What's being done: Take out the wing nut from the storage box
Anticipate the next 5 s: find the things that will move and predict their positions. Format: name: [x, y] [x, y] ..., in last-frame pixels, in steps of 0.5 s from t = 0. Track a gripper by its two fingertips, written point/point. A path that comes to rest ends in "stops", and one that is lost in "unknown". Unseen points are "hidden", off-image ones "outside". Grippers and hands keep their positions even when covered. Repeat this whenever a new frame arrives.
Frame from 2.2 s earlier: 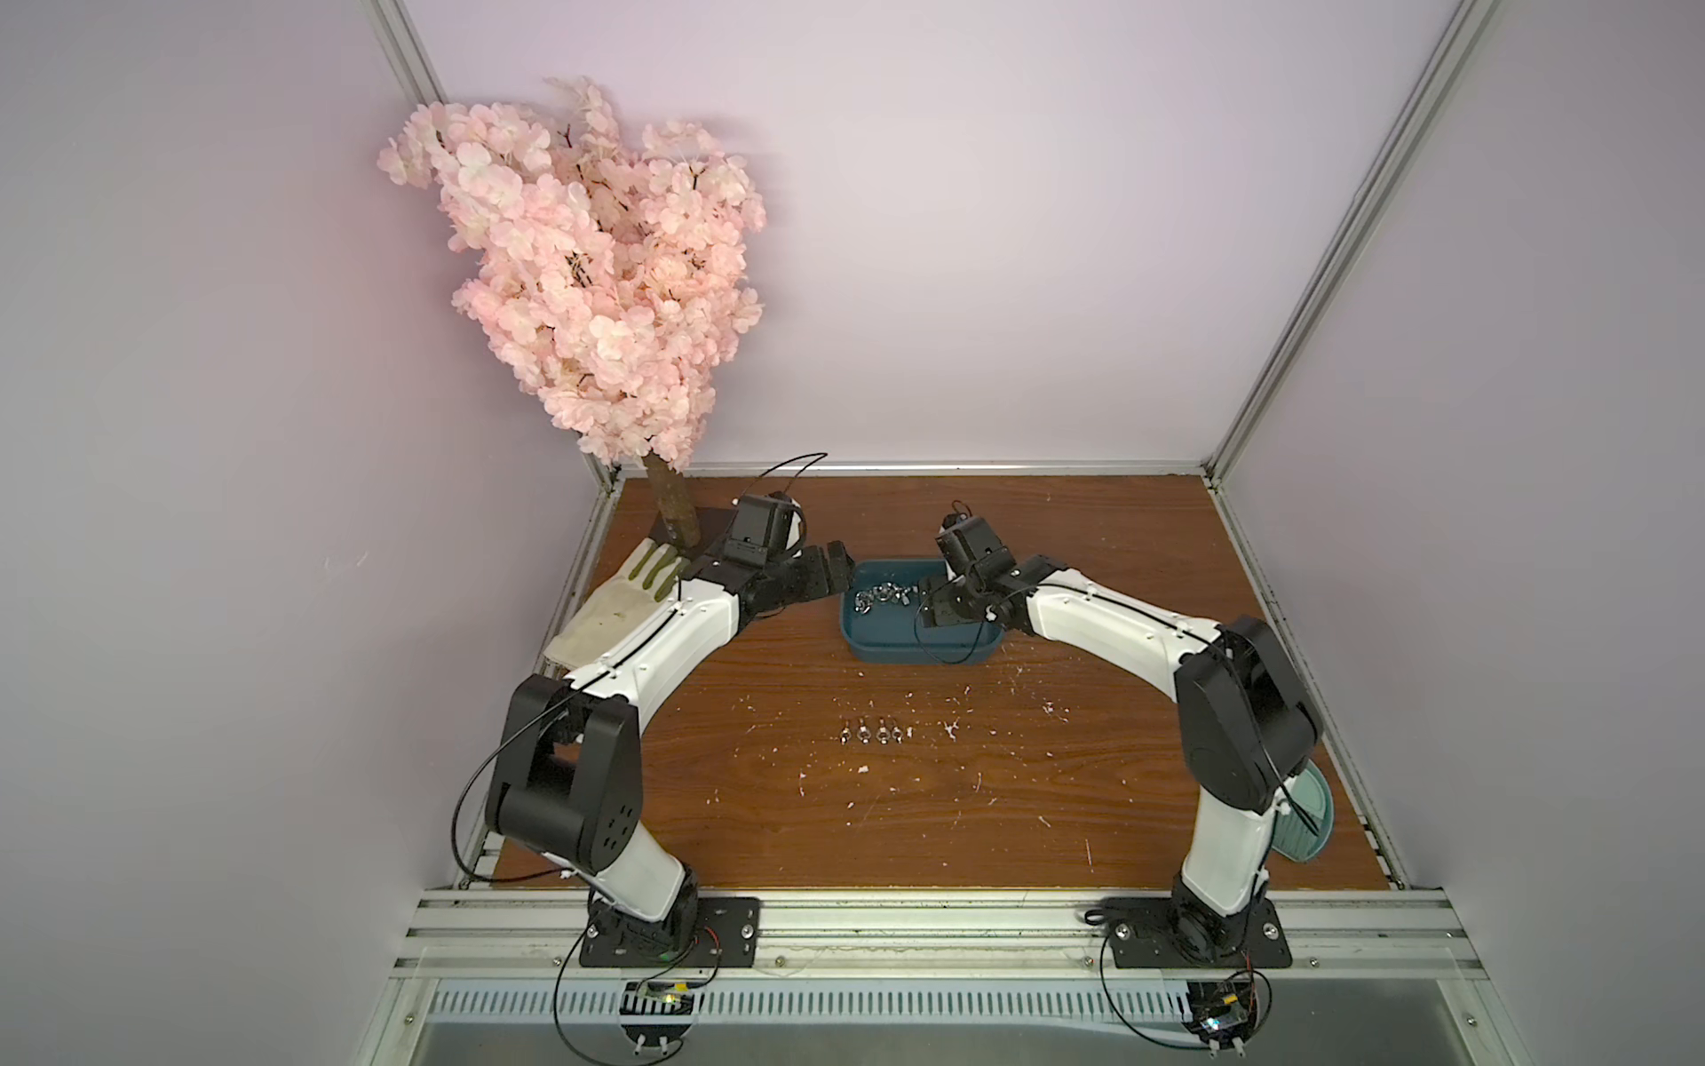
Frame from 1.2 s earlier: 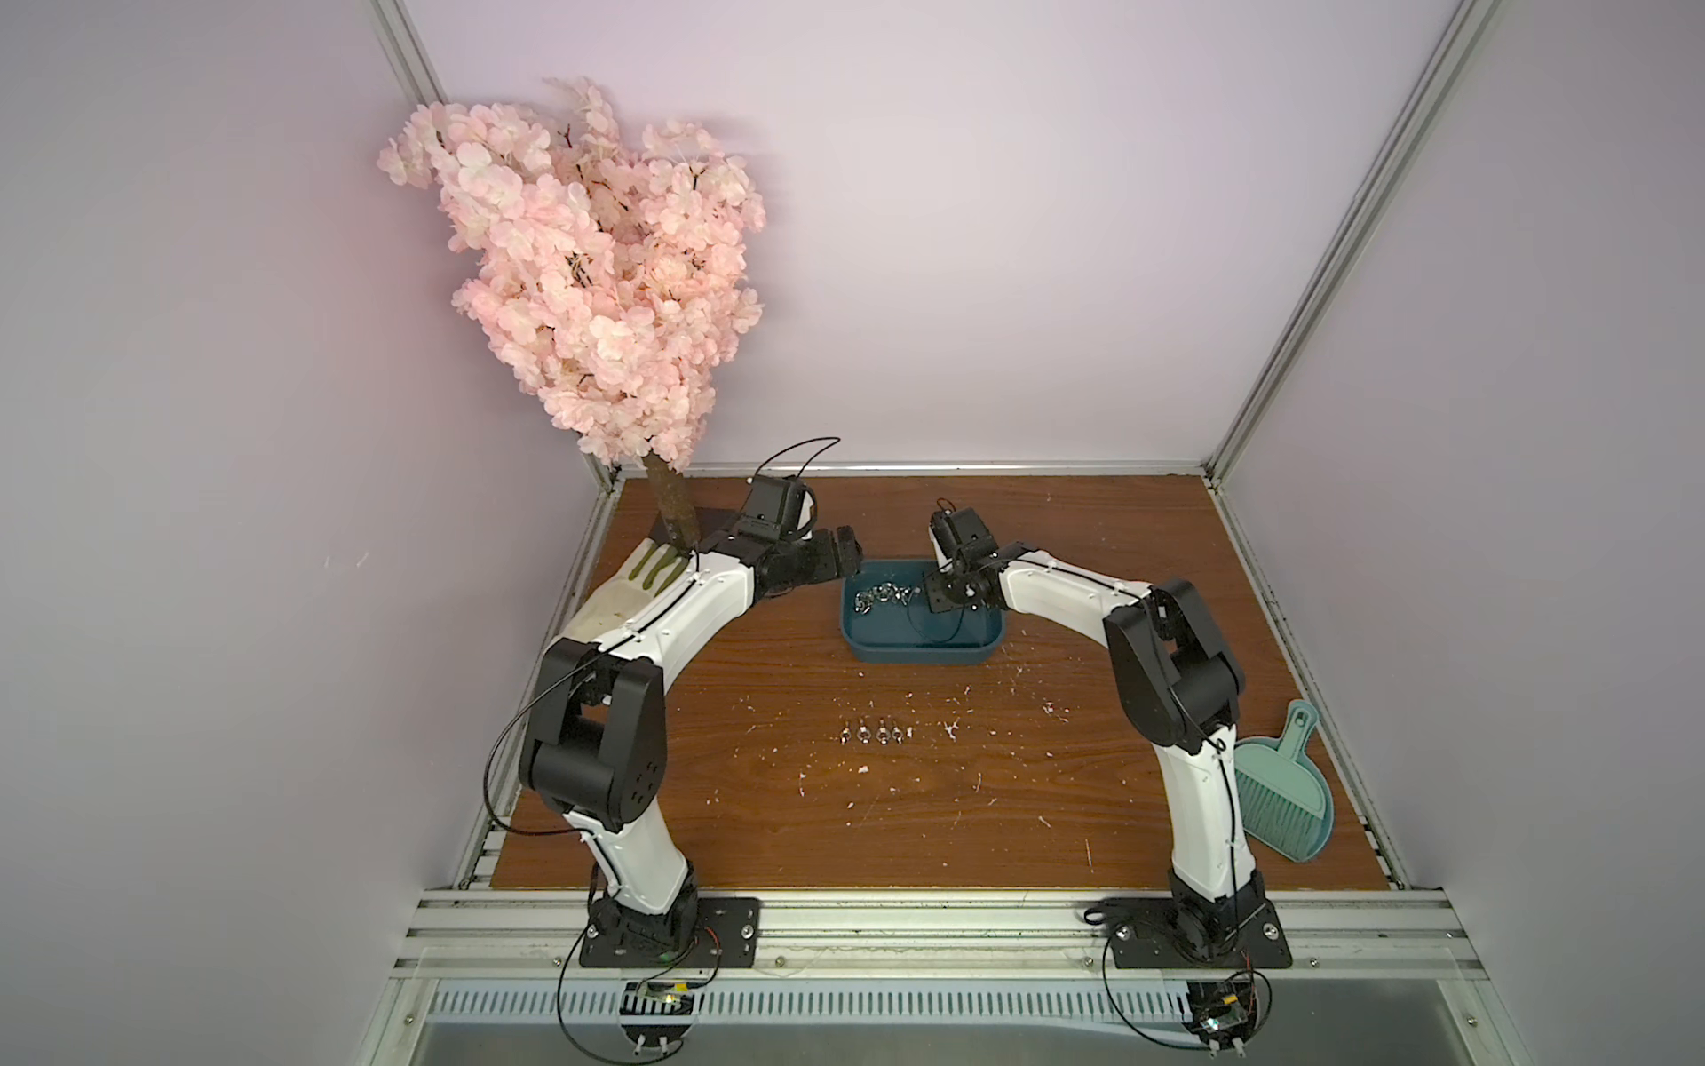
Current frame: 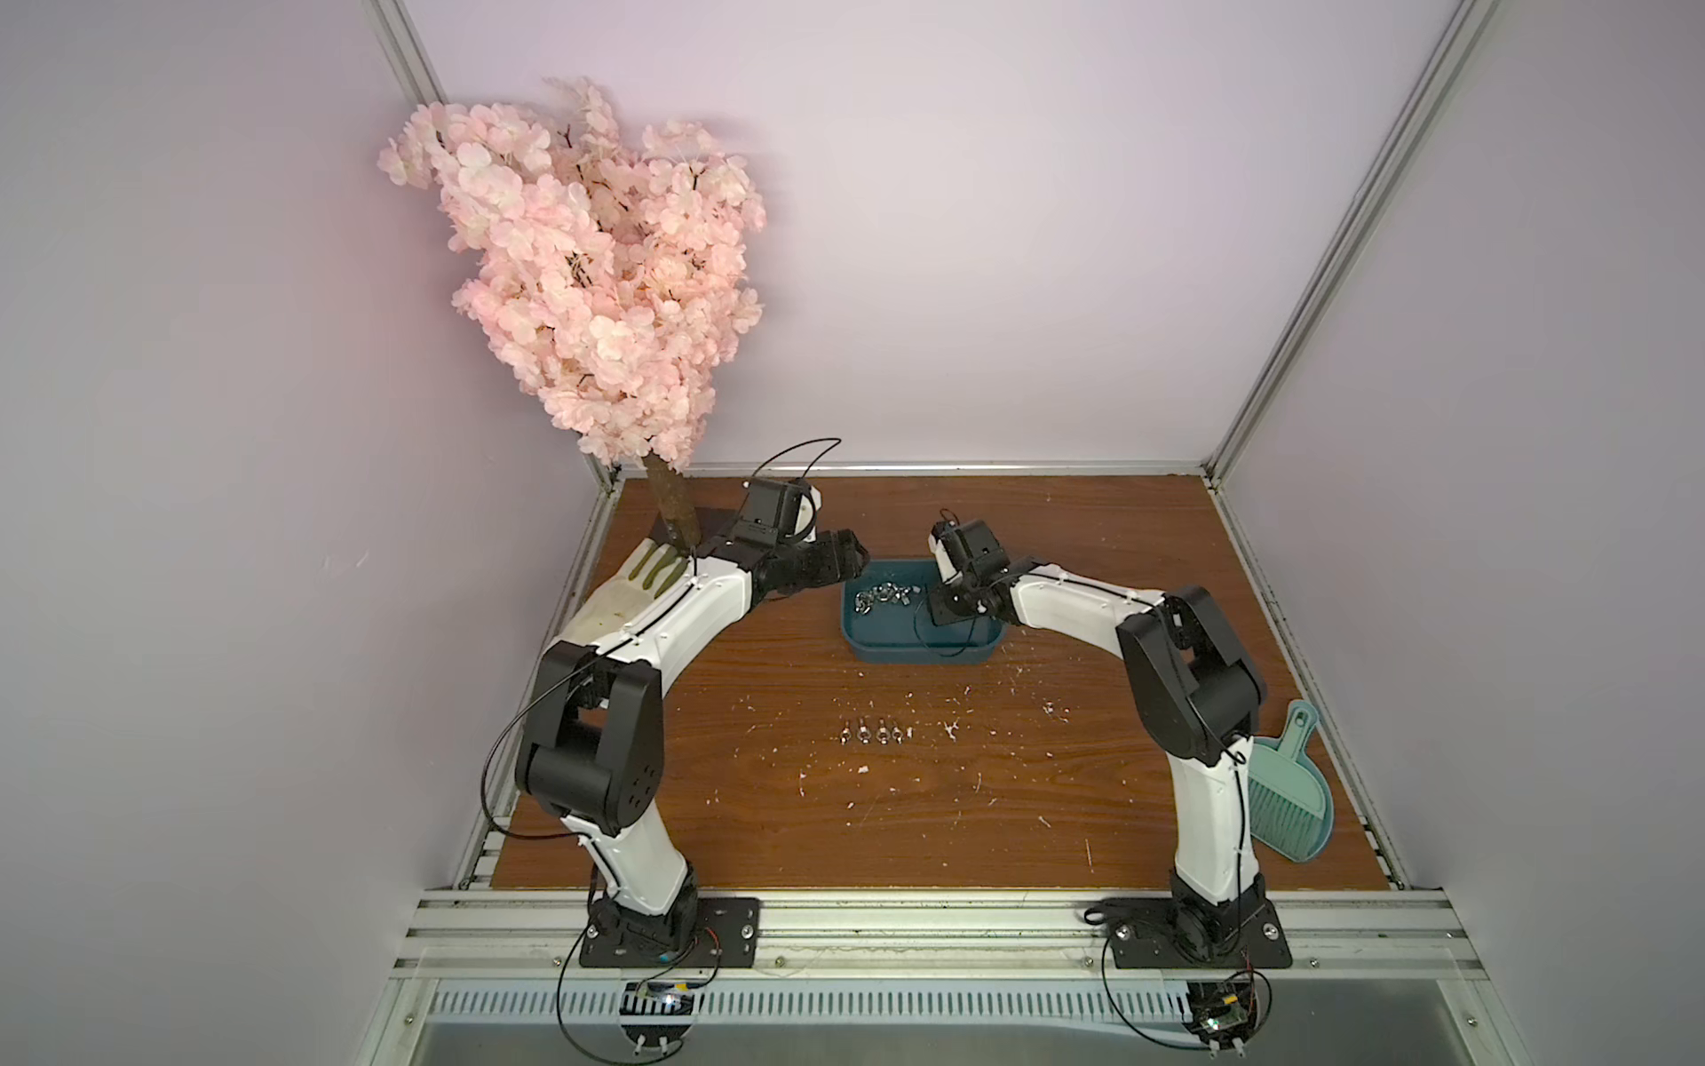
silver wing nut: [930, 597] [922, 589] [900, 584] [885, 581] [882, 576] [868, 589] [852, 629] [836, 688] [825, 730] stops
robot's left gripper: [825, 569]/[866, 555] [854, 576]/[876, 565] [875, 574]/[888, 567] [881, 576]/[890, 571] [887, 579]/[891, 576] [885, 583]/[885, 583] [844, 617]/[844, 617] [825, 699]/[825, 699] [827, 720]/[827, 720] [814, 722]/[840, 719] [797, 646]/[857, 634]
robot's right gripper: [936, 601]/[939, 601] [920, 582]/[923, 581] [900, 587]/[902, 586] [893, 583]/[896, 582] [891, 584]/[894, 584] [881, 584]/[905, 581] [889, 607]/[934, 600] [909, 626]/[956, 618] [911, 625]/[960, 617] [915, 626]/[965, 618] [921, 606]/[954, 601]

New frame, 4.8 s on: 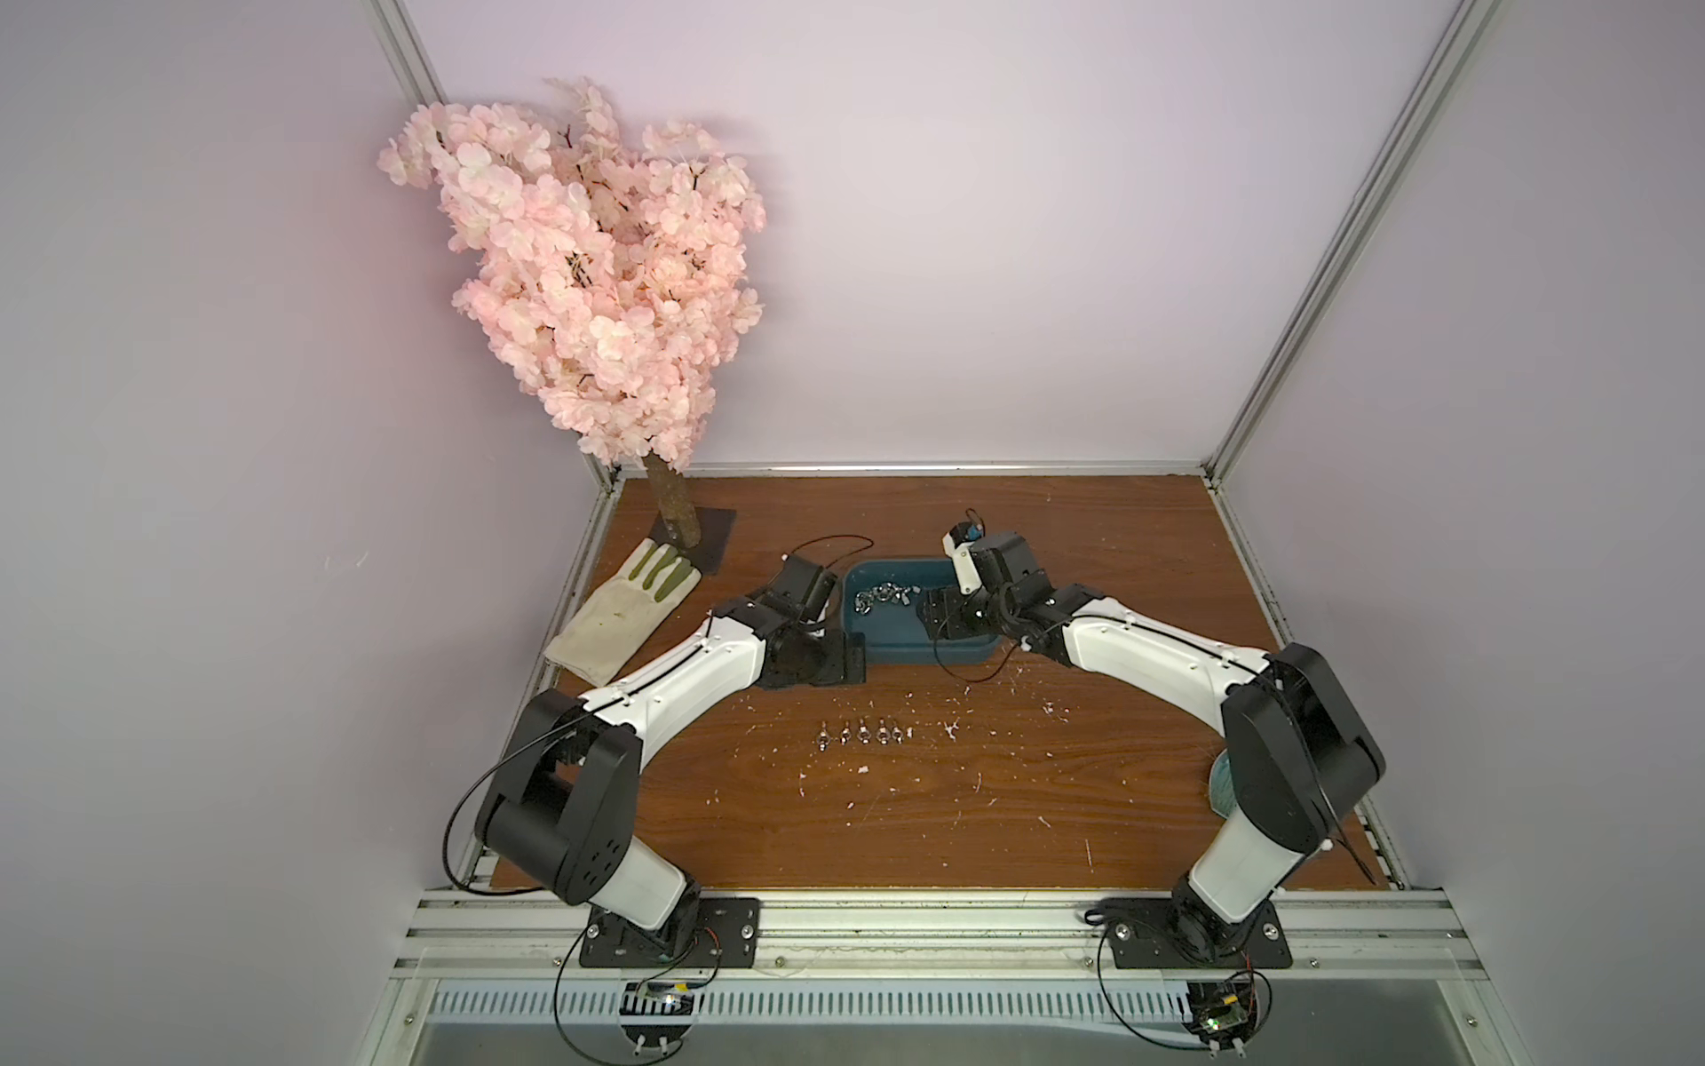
silver wing nut: hidden hidden [940, 594] [940, 594] [944, 598] [946, 594] [925, 594] [910, 594] stops
robot's left gripper: [803, 673]/[863, 664] [790, 614]/[850, 602] [789, 596]/[843, 577] [799, 591]/[848, 573] [816, 583]/[854, 568] [852, 584]/[879, 572] [889, 599]/[909, 590] [901, 598]/[913, 591] stops
robot's right gripper: [917, 609]/[960, 603] [928, 603]/[951, 600] [937, 606]/[956, 603] [942, 597]/[955, 595] [947, 599]/[950, 599] [944, 593]/[946, 592] [929, 598]/[932, 598] [915, 597]/[917, 597] stops

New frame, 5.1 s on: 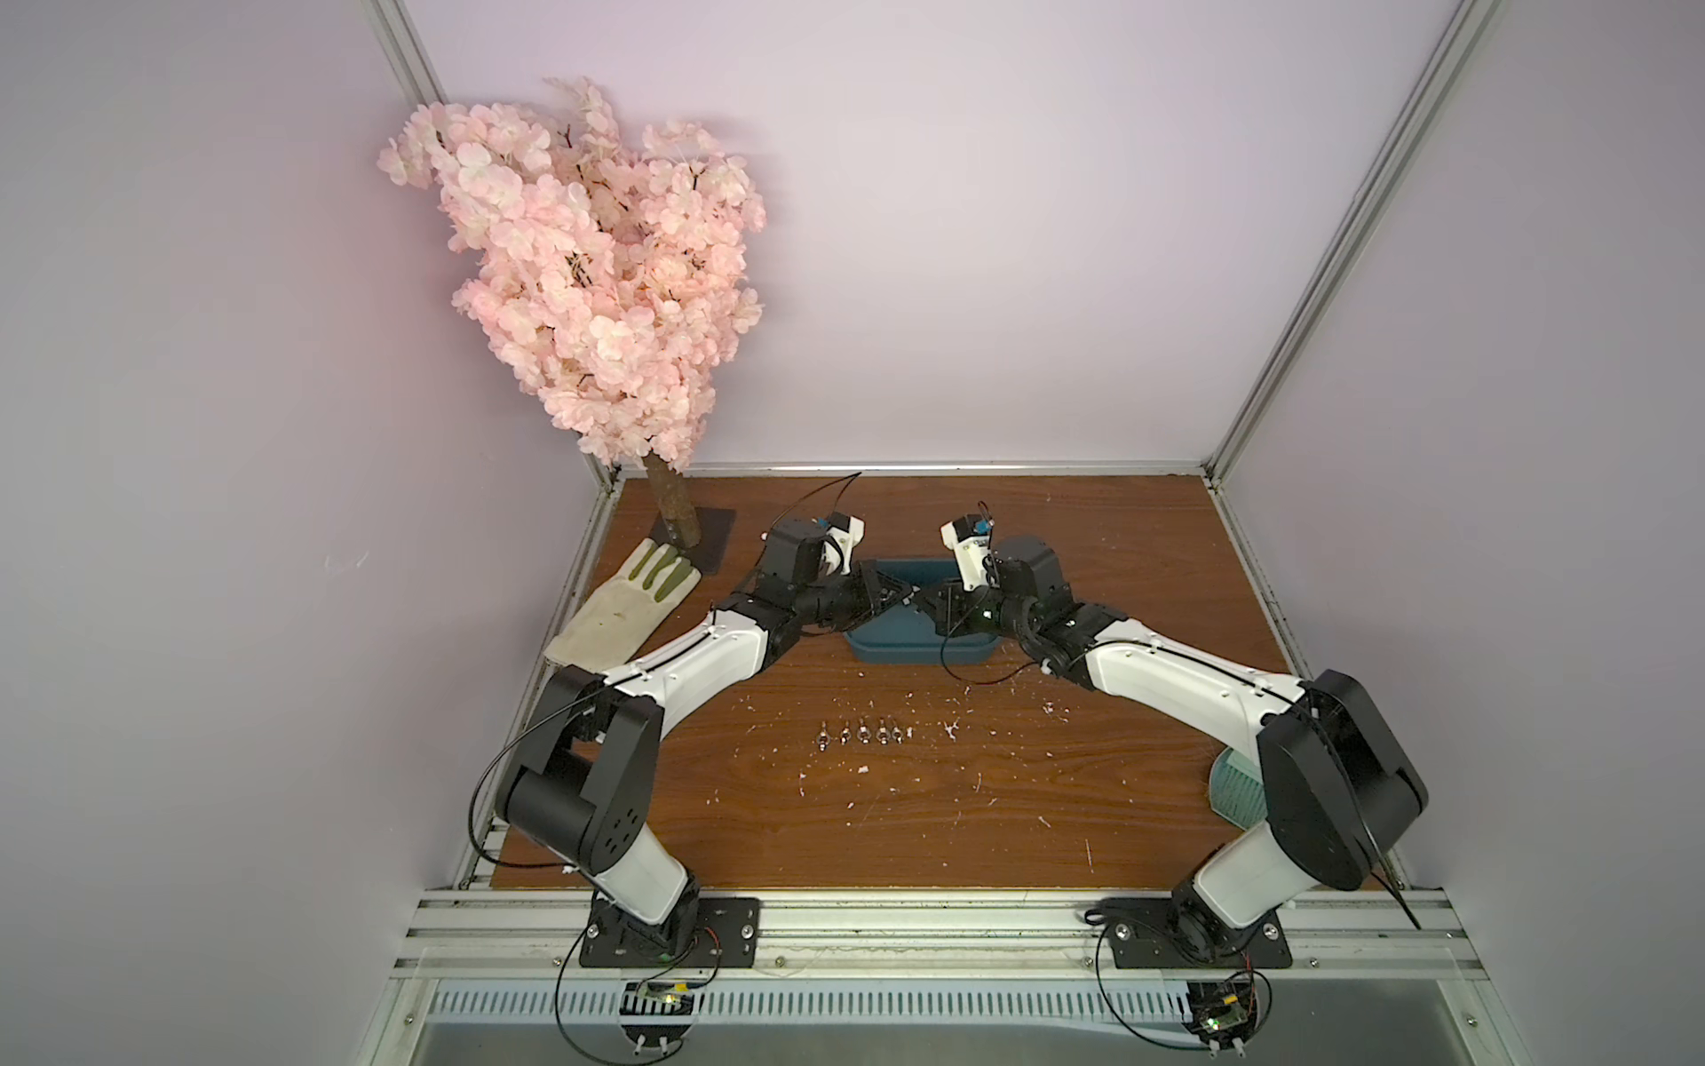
silver wing nut: [903, 594] [901, 602] [893, 625] [912, 706] hidden [911, 733] stops
robot's left gripper: [910, 592]/[910, 592] [910, 596]/[910, 596] [895, 618]/[895, 618] [918, 688]/[918, 688] [917, 729]/[917, 729] [921, 718]/[921, 718] [913, 705]/[935, 707] [893, 603]/[935, 601] [900, 584]/[924, 585] stops
robot's right gripper: [915, 596]/[917, 596] [910, 594]/[930, 592] [931, 603]/[979, 600] [976, 650]/[1027, 648] [1000, 674]/[1051, 673] [1000, 676]/[1051, 676] [995, 675]/[1047, 676] [971, 631]/[1025, 629] [966, 598]/[1020, 599] stops

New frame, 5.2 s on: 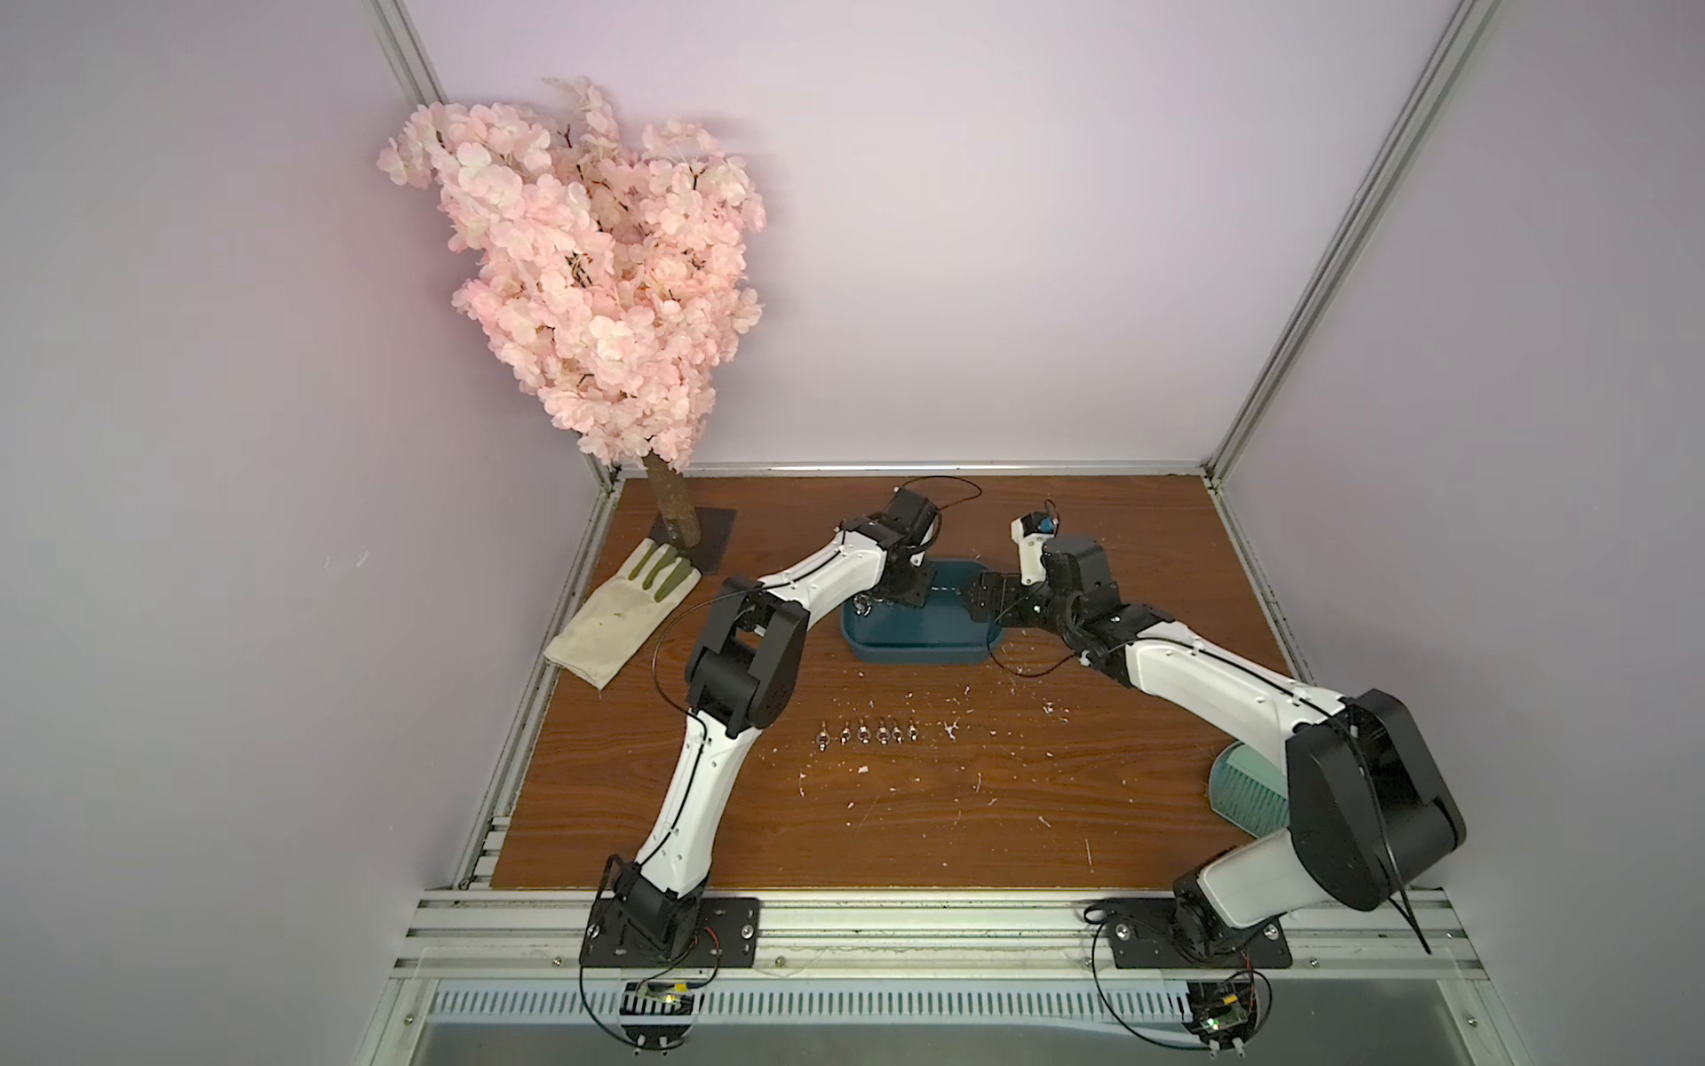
silver wing nut: hidden hidden hidden [943, 595] [955, 595] [959, 594] [961, 607] [951, 657] [934, 706] [928, 727] [929, 730]
robot's left gripper: [905, 589]/[918, 592] [913, 591]/[916, 591] [924, 595]/[927, 596] [941, 599]/[944, 599] [954, 602]/[957, 603] [956, 602]/[959, 603] [940, 598]/[966, 601] [868, 578]/[919, 576] [818, 592]/[875, 585] [804, 603]/[862, 594] [803, 604]/[861, 595]
robot's right gripper: [963, 585]/[1015, 587] [962, 584]/[1013, 587] [970, 578]/[990, 583] [958, 592]/[967, 596] [959, 592]/[965, 595] [959, 591]/[963, 592] [965, 594]/[966, 594] [955, 638]/[957, 639] [931, 696]/[932, 696] [927, 714]/[929, 714] [917, 715]/[932, 711]

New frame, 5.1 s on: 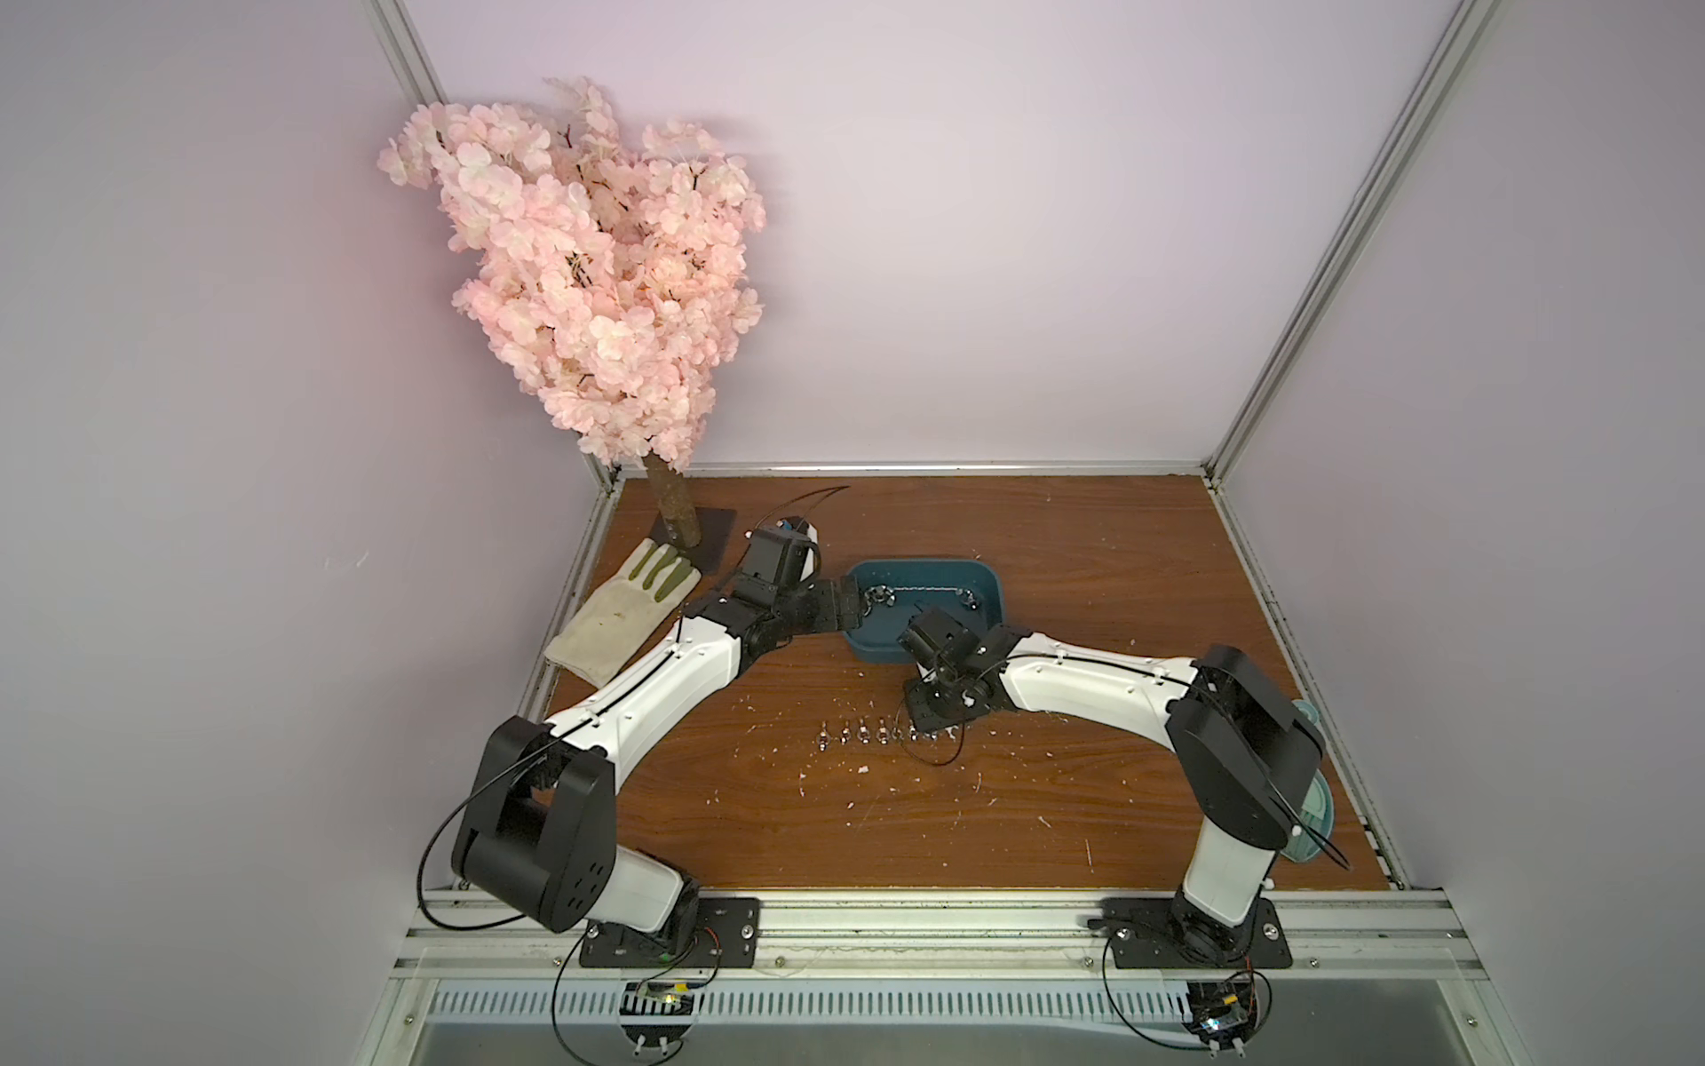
robot's left gripper: [803, 604]/[861, 595] [820, 592]/[870, 584] [810, 570]/[865, 557] [780, 566]/[834, 548] stops
robot's right gripper: [915, 714]/[932, 709] [908, 663]/[953, 652] [892, 606]/[932, 593] [864, 591]/[888, 581] [867, 595]/[890, 585] [865, 604]/[887, 595] [865, 606]/[884, 598] [863, 599]/[881, 591] [855, 587]/[877, 577] [854, 593]/[876, 586] [856, 605]/[877, 599]

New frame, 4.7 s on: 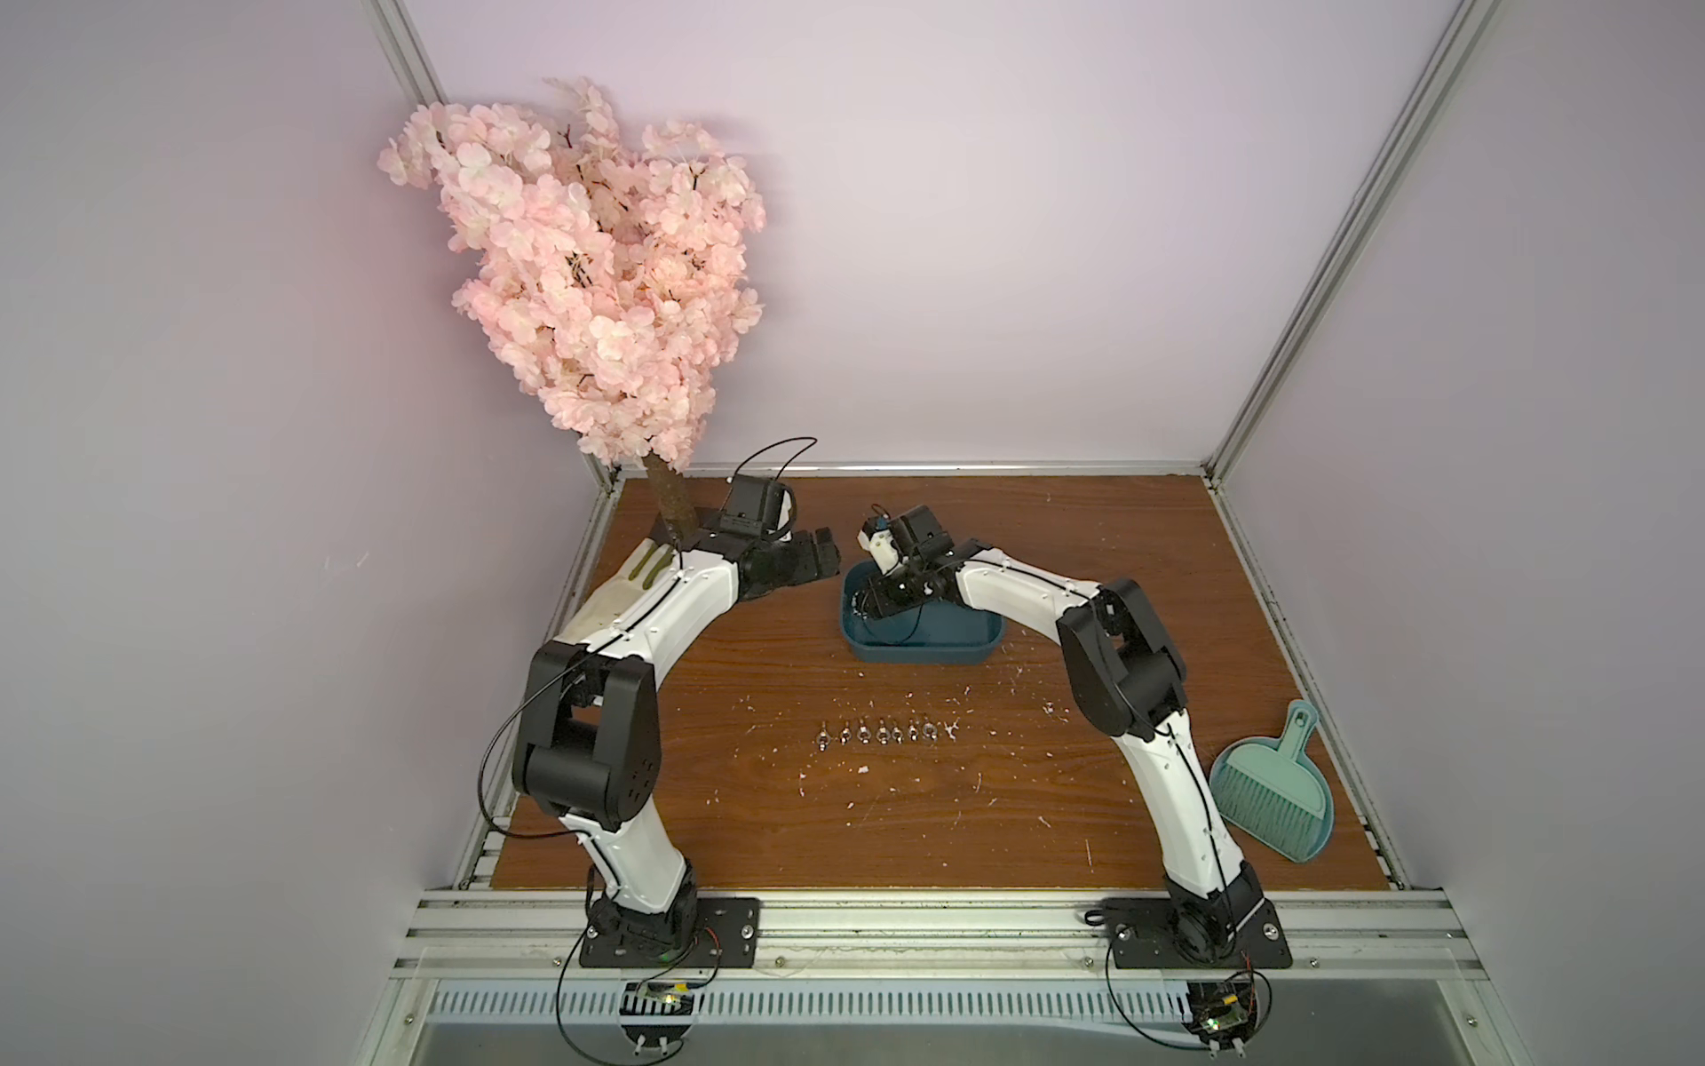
silver wing nut: [863, 605] [861, 605] [863, 607] [867, 612] [881, 618] [906, 611] [941, 641] [959, 728] [948, 730] [946, 730] hidden
robot's left gripper: [784, 572]/[837, 555] [783, 579]/[837, 561] [783, 579]/[836, 561] [784, 580]/[837, 562] [787, 580]/[840, 562] [803, 577]/[852, 561] [817, 574]/[867, 559] [827, 578]/[878, 564] stops
robot's right gripper: [857, 603]/[878, 597] [856, 603]/[878, 599] [864, 606]/[883, 603] [868, 614]/[878, 612] [884, 616]/[885, 616] [904, 602]/[904, 602] [950, 658]/[951, 658] [968, 738]/[968, 738] [952, 742]/[953, 741] [941, 745]/[961, 740] [925, 690]/[972, 678]

